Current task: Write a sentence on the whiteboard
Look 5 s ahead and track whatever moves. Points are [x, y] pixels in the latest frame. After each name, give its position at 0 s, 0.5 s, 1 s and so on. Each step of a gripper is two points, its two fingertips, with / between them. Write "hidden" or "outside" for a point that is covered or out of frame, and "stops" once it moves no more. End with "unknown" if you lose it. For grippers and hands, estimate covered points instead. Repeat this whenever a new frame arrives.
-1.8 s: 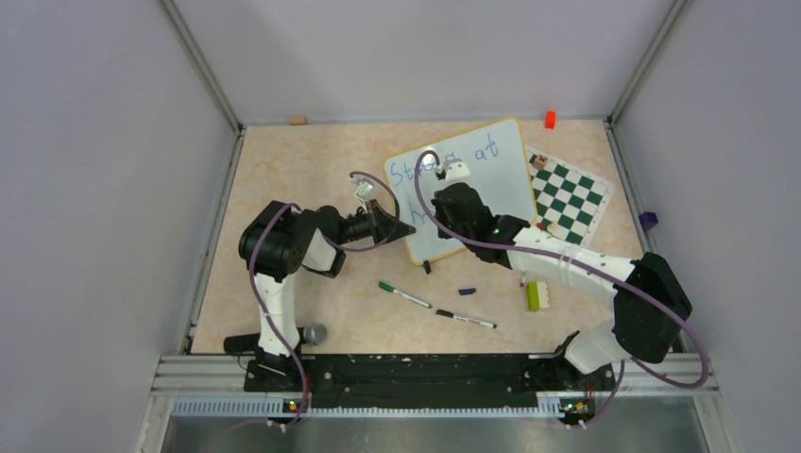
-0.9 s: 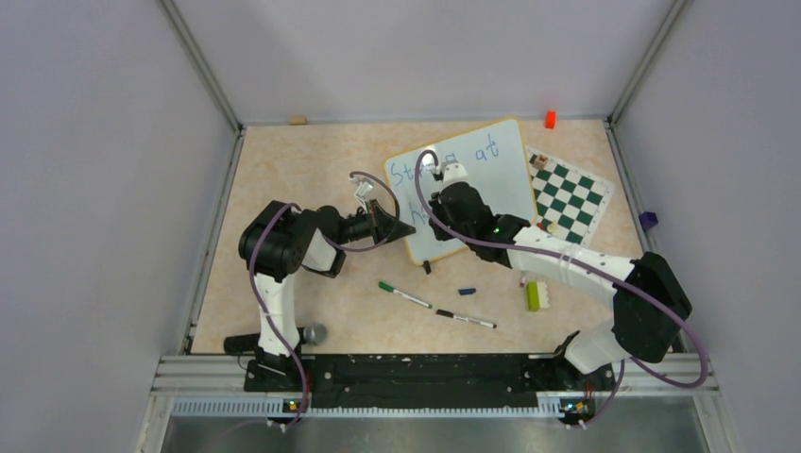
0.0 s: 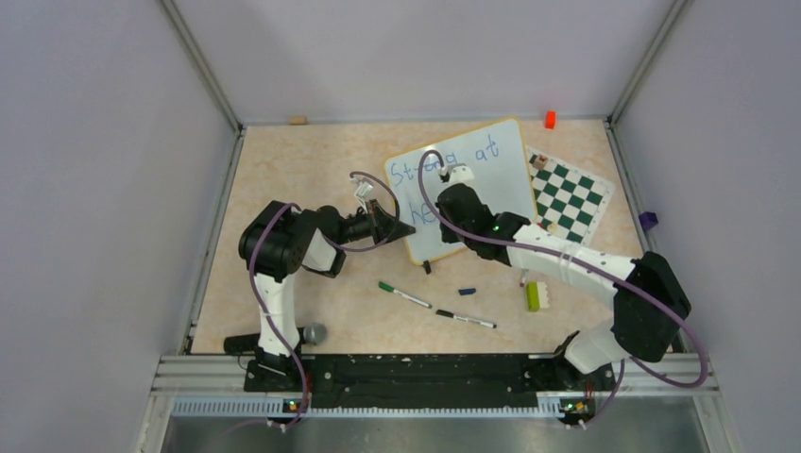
robot's right gripper: [444, 224]/[446, 223] [455, 199]/[457, 199] [450, 218]/[452, 217] [451, 213]/[453, 212] [449, 208]/[451, 208] [444, 215]/[446, 214] [453, 218]/[455, 217] [450, 208]/[452, 207] [451, 209]/[453, 209] [457, 216]/[459, 215] [448, 216]/[450, 215]

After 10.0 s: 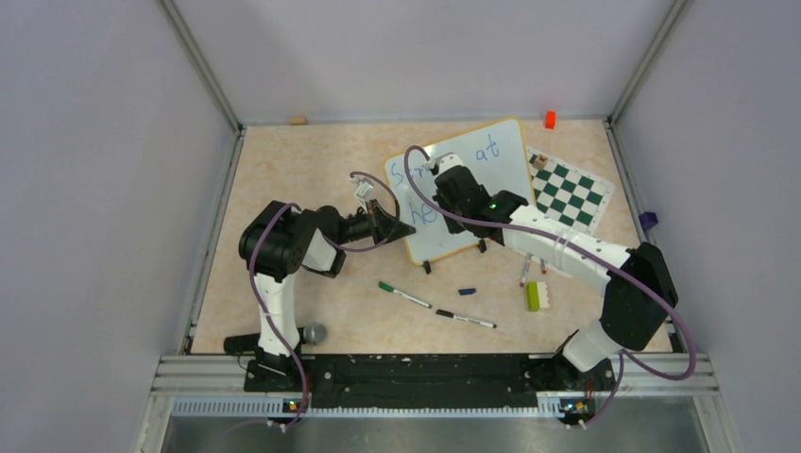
yellow-framed whiteboard: [462, 190] [462, 190] [462, 190] [462, 190] [463, 191] [465, 191] [471, 191] [474, 191] stops
blue marker: [438, 198] [436, 199] [442, 199] [454, 198] [459, 198] [466, 199] [470, 200] [472, 201] [472, 201] [478, 201] [493, 198]
robot's right gripper: [452, 217]/[454, 216] [448, 220]/[450, 219] [445, 219]/[447, 218] [460, 205]/[462, 204] [461, 207]/[463, 206] [463, 205]/[466, 205] [469, 207]/[472, 207] [473, 212]/[475, 211] [473, 213]/[475, 213] [478, 214]/[481, 214] [490, 211]/[492, 211]

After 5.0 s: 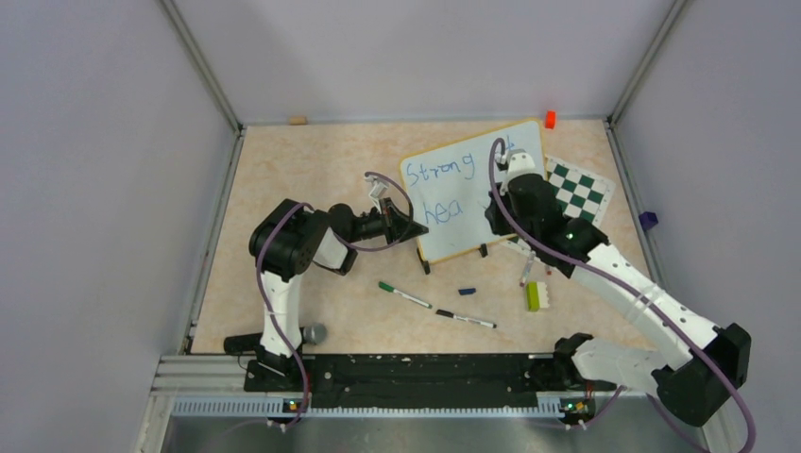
blue marker: [494, 198] [495, 204] [496, 209] [487, 208] [480, 200] stops
robot's right gripper: [490, 211]/[492, 211] [488, 219]/[490, 219] [491, 213]/[493, 213] [483, 214]/[485, 214] [474, 215]/[477, 215] stops

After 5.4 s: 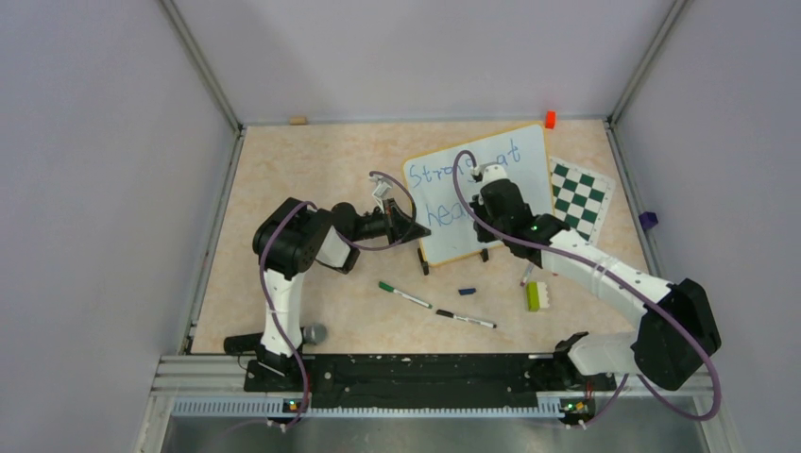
blue marker: [476, 205] [475, 202] [473, 196] [475, 194] [485, 192] stops
robot's right gripper: [478, 224]/[480, 224] [477, 222]/[479, 222] [477, 215]/[479, 214] [479, 212]/[481, 211] [488, 202]/[490, 202] [484, 207]/[486, 206] stops

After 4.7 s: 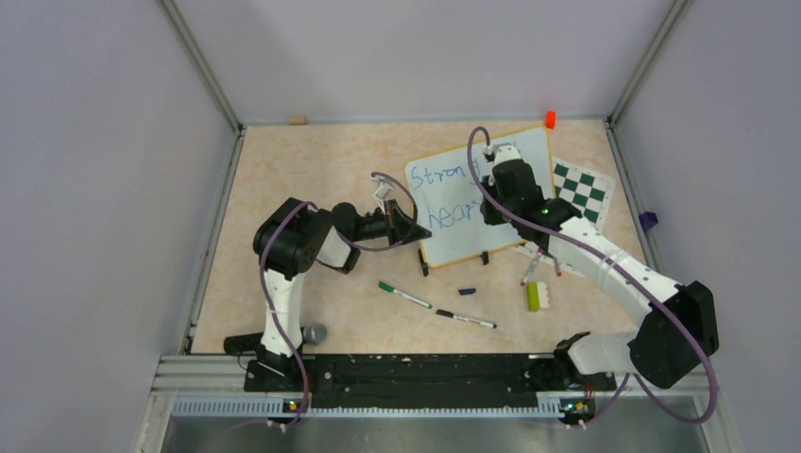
blue marker: [484, 189] [486, 199] [491, 202] [503, 195] [508, 200] [511, 203] [509, 203] stops
robot's right gripper: [485, 207]/[487, 207] [486, 219]/[488, 218] [490, 221]/[492, 221] [503, 212]/[505, 211] [512, 208]/[514, 208] [506, 209]/[508, 209] [506, 209]/[508, 209] [502, 210]/[504, 210] [499, 220]/[501, 220] [503, 215]/[505, 215] [503, 210]/[505, 210]

